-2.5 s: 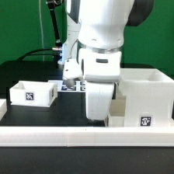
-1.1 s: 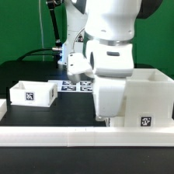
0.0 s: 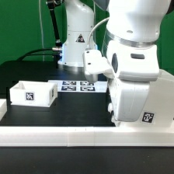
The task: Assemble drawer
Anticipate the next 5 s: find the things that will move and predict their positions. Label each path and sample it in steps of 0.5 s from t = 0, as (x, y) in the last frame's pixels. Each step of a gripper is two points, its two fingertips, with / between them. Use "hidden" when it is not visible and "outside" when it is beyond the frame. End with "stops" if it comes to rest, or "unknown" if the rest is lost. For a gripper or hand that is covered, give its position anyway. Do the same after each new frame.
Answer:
white drawer cabinet: (148, 96) (144, 98) stops
white drawer with knob: (137, 113) (135, 116) stops
gripper: (115, 118)/(110, 97) (95, 109)/(90, 91) (79, 100)/(77, 88) (71, 97)/(72, 88) (46, 83)/(52, 80) (44, 84)/(53, 81) (25, 81)/(47, 80) (24, 80)/(51, 81) (28, 83)/(52, 84) (32, 85)/(56, 86) (36, 95)/(59, 96)

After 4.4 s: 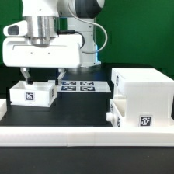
white drawer with knob: (34, 94) (34, 94) (33, 94) (31, 93) (35, 92) (51, 88) (58, 88) (61, 88) (67, 89) (76, 91) (84, 93)
gripper: (30, 84)/(54, 85) (35, 93)/(58, 95) (41, 96)/(60, 98) (49, 97)/(50, 97) (52, 96)/(53, 97) (73, 90)/(75, 90) (78, 89)/(80, 89) (78, 87)/(80, 87) (77, 88)/(78, 88) (78, 88)/(78, 88) (81, 89)/(81, 89)

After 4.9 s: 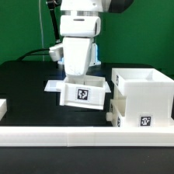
white drawer with knob: (83, 92) (89, 97) (91, 97) (95, 96) (97, 96) (93, 96) (85, 97) (80, 98) (87, 98) (92, 98) (95, 98)
gripper: (79, 89)/(79, 88) (83, 93)/(83, 92) (84, 93)/(84, 92) (85, 93)/(85, 93) (89, 92)/(88, 92) (84, 93)/(84, 92) (77, 93)/(77, 93) (72, 93)/(72, 92) (80, 93)/(80, 92) (83, 93)/(83, 93) (86, 93)/(86, 92)

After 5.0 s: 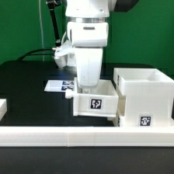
white drawer with knob: (95, 98) (96, 99) (102, 98) (103, 98) (105, 98) (109, 98) (113, 98) (114, 99) (114, 99) (114, 99) (124, 99)
gripper: (86, 93)/(86, 92) (86, 94)/(86, 93) (93, 94)/(93, 93) (93, 94)/(93, 93) (94, 94)/(93, 93) (96, 94)/(96, 93) (101, 95)/(101, 94) (102, 92)/(101, 89) (97, 81)/(94, 73) (67, 89)/(66, 80) (76, 109)/(74, 97)

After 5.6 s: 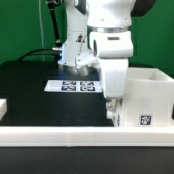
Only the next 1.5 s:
white drawer cabinet: (145, 97) (135, 97) (124, 96) (123, 96)
white drawer with knob: (135, 116) (125, 116) (113, 114) (113, 114)
white drawer with knob: (137, 98) (126, 98) (115, 96) (115, 96)
gripper: (108, 107)/(104, 95) (98, 107)/(95, 95) (86, 103)/(85, 92) (86, 104)/(85, 92)

